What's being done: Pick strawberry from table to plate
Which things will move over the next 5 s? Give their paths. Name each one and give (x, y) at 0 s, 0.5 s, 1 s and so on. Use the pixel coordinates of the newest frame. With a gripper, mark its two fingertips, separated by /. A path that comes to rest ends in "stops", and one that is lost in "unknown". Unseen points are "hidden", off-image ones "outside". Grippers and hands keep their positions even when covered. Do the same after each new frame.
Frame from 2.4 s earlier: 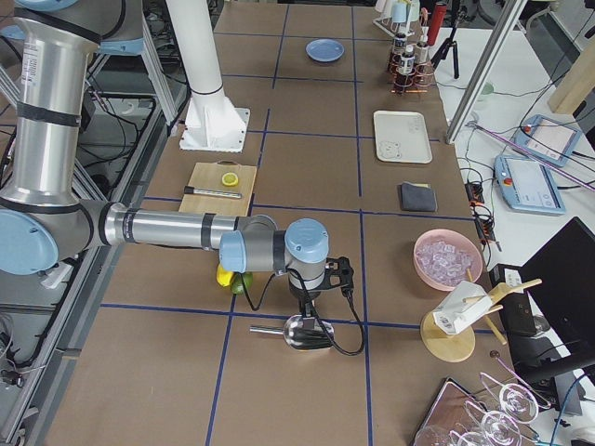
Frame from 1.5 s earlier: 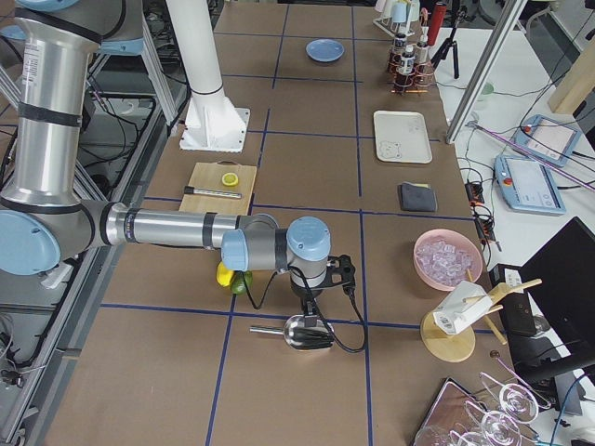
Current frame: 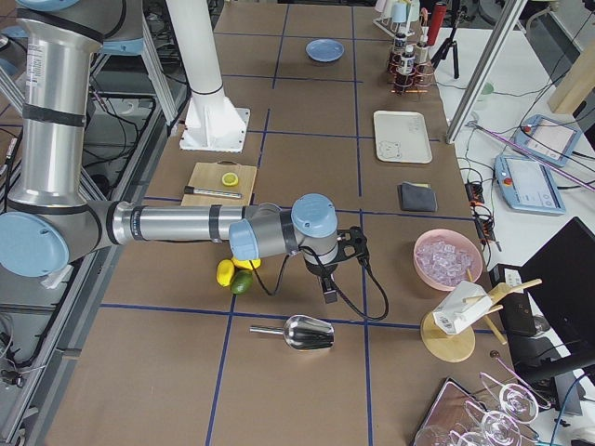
blue plate: (324, 50) (324, 50) (324, 50) (324, 50) (324, 51) (324, 52) (325, 77) (326, 103) (324, 122) (319, 128) (318, 129)
left gripper (near arm): (332, 302)/(330, 296) (332, 302)/(330, 296) (332, 302)/(330, 296) (332, 302)/(330, 296) (332, 302)/(330, 296) (332, 301)/(330, 295) (332, 300)/(330, 295) (331, 300)/(329, 294) (331, 299)/(329, 294) (334, 295)/(331, 289) (341, 282)/(338, 276)
right gripper (far arm): outside (333, 19)/(337, 15) (331, 26)/(334, 22) (328, 38)/(329, 34) (328, 42)/(328, 39) (328, 43)/(328, 40) (328, 67)/(328, 64) (328, 92)/(328, 89) (325, 110)/(325, 106) (324, 106)/(325, 103) (338, 79)/(339, 74)

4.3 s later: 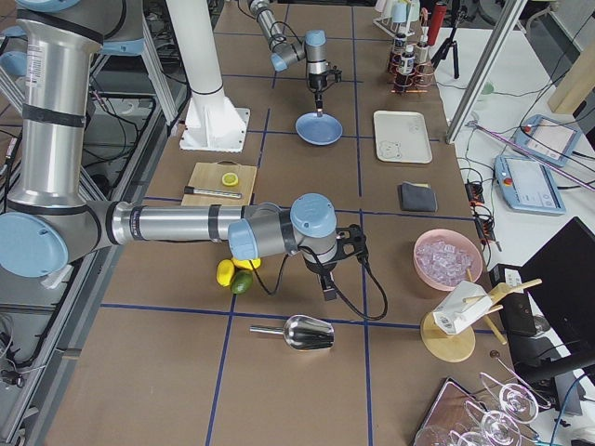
small red strawberry: hidden hidden hidden (306, 242) (306, 242) (306, 242) (306, 242) (306, 241) (309, 236) (312, 230) (316, 213)
left gripper (near arm): (331, 299)/(329, 294) (338, 286)/(336, 281) (346, 273)/(342, 268) (353, 260)/(349, 255) (347, 247)/(344, 243) (340, 234)/(338, 230) (332, 237)/(329, 233) (323, 246)/(321, 241) (320, 239)/(318, 234) (317, 233)/(316, 228) (317, 215)/(316, 210)
right gripper (far arm): (320, 116)/(320, 112) (333, 88)/(334, 84) (346, 60)/(348, 56) (360, 33)/(362, 28) outside outside outside outside outside outside outside

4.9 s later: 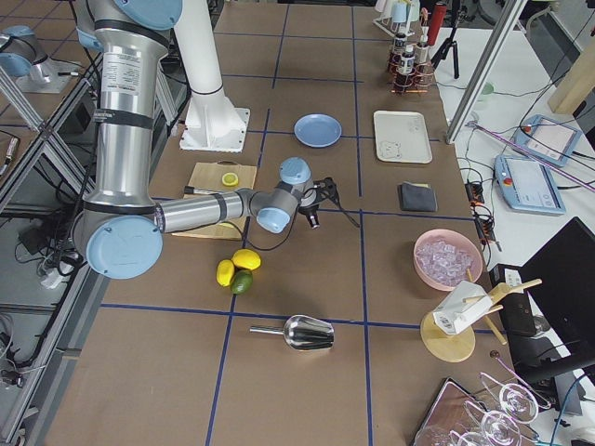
small red strawberry: (314, 226) (323, 170) (327, 133) (322, 134) stops
left gripper (near arm): (315, 228)/(314, 223) (323, 172)/(323, 168) (328, 135)/(327, 131) (323, 137)/(321, 133) (321, 136)/(319, 132) (331, 139)/(330, 133) (364, 158)/(364, 152) (368, 242)/(370, 236) (356, 307)/(359, 300) (331, 337)/(333, 331) (312, 359)/(314, 353)

